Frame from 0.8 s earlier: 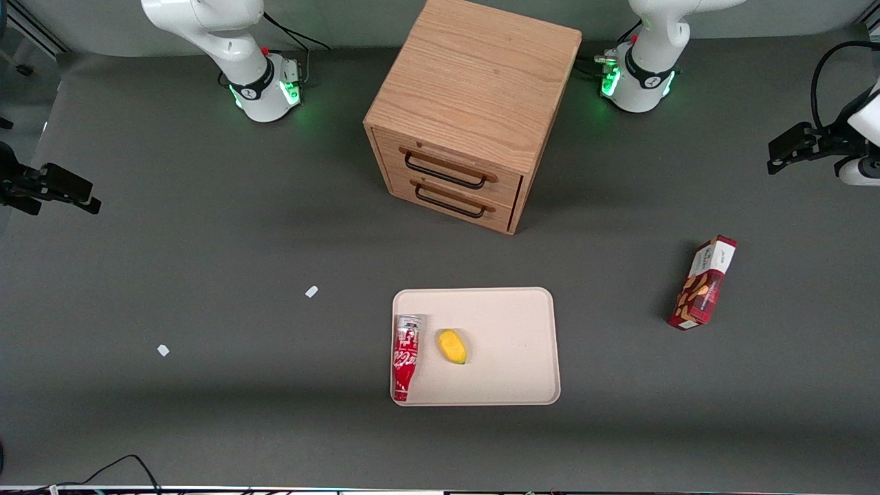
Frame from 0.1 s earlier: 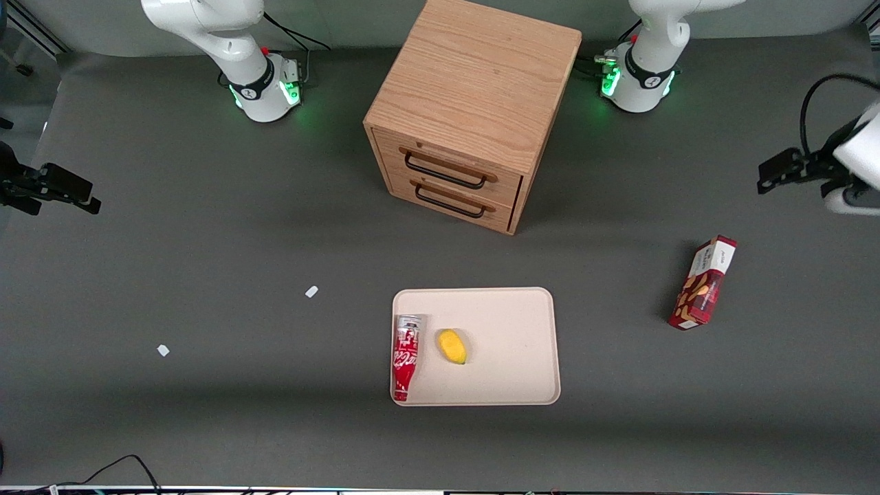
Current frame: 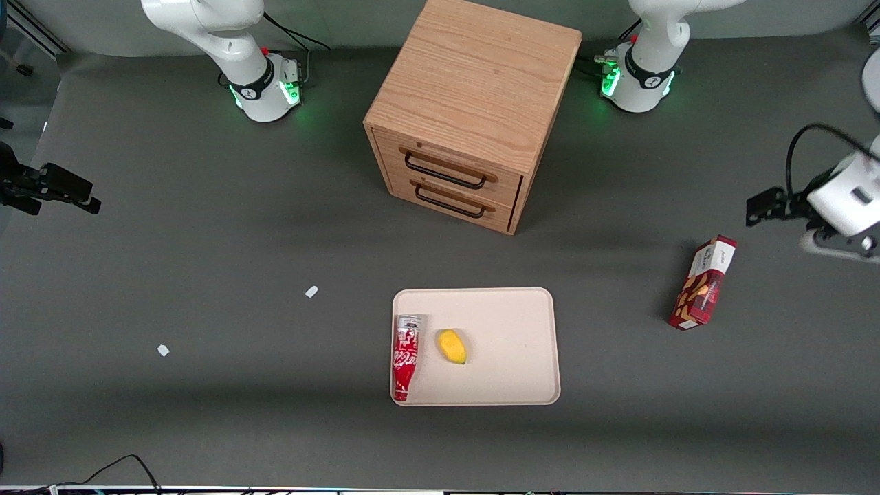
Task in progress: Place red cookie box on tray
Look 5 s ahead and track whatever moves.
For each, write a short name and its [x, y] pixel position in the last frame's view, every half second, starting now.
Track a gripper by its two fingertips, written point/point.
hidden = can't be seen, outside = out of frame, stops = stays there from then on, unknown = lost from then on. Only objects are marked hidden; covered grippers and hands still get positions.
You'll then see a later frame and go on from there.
red cookie box: [703, 282] [703, 282] [703, 282] [703, 282] [705, 283] [717, 287] [651, 308] [584, 329] [555, 336] [542, 336] [540, 336]
gripper: [750, 216]/[807, 223] [716, 277]/[762, 293] [691, 275]/[729, 294] [687, 279]/[709, 291] [698, 286]/[705, 289] [711, 290]/[717, 292] [657, 295]/[664, 296] [567, 332]/[574, 332] [541, 339]/[547, 339] [528, 342]/[551, 342] [542, 348]/[585, 346]

